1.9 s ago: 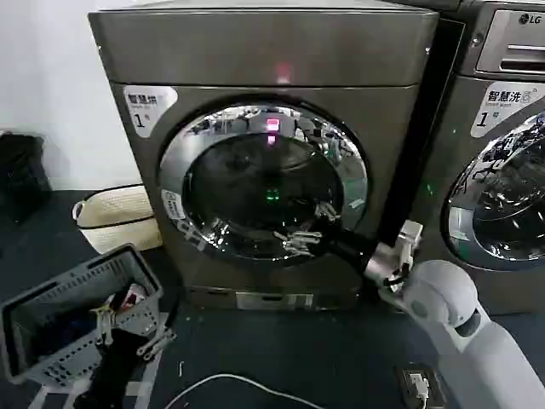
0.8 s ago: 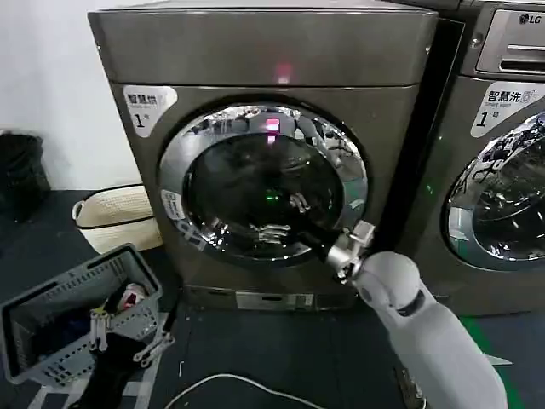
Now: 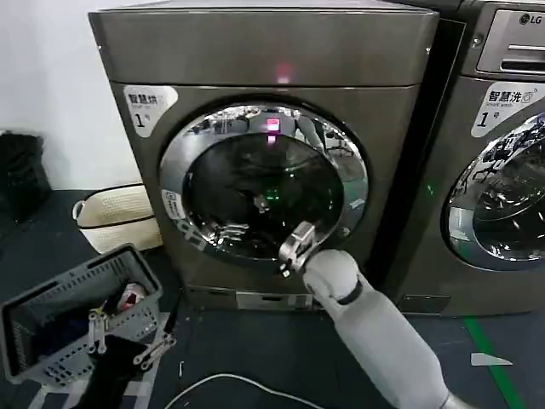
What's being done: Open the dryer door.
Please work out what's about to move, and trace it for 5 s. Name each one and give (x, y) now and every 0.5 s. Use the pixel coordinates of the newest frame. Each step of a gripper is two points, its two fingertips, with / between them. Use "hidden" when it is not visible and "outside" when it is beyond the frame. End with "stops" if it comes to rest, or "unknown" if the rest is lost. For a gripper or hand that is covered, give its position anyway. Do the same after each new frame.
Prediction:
round glass dryer door: (264, 181) (264, 181) (264, 181) (264, 181) (264, 181) (259, 184) (258, 190) (255, 206) (259, 231) (273, 250) (286, 261)
left gripper: (125, 283)/(181, 294) (126, 285)/(182, 295) (126, 283)/(182, 294) (124, 281)/(181, 292) (123, 283)/(180, 296) (117, 283)/(173, 296) (95, 280)/(150, 294) (29, 279)/(85, 285) (39, 265)/(91, 273) (79, 245)/(125, 261) (161, 236)/(196, 260)
right gripper: (197, 219)/(236, 186) (187, 215)/(223, 191) (173, 220)/(212, 195) (163, 217)/(200, 193) (156, 219)/(190, 193) (146, 228)/(179, 198) (145, 254)/(173, 212) (165, 294)/(178, 245) (206, 349)/(204, 290) (264, 362)/(255, 302) (348, 335)/(363, 284)

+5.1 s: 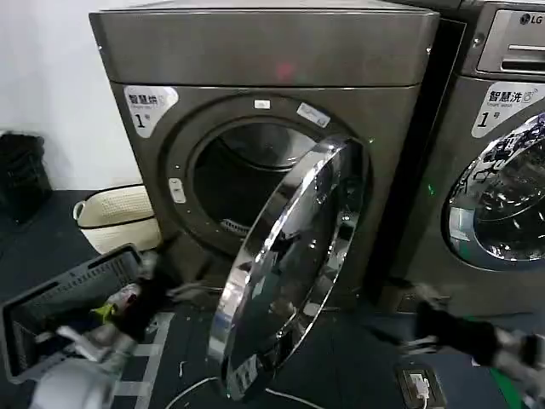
round glass dryer door: (289, 263) (305, 271) (332, 276) (439, 285) (464, 260) (465, 241) stops
left gripper: (179, 234)/(211, 260) (249, 242)/(281, 279) (294, 239)/(326, 280) (349, 233)/(375, 270) (393, 228)/(424, 267) (418, 228)/(447, 268) (388, 240)/(414, 284) (345, 256)/(366, 303) (293, 278)/(304, 322) (228, 307)/(220, 343) (153, 305)/(128, 322)
right gripper: (366, 328)/(387, 279) (461, 315)/(494, 277) outside outside outside outside outside outside outside outside outside

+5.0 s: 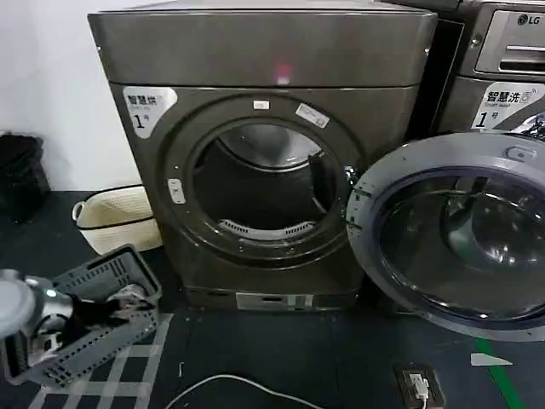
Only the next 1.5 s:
left gripper: (153, 305)/(128, 322) (117, 302)/(78, 338) (107, 299)/(75, 333) (100, 304)/(82, 324)

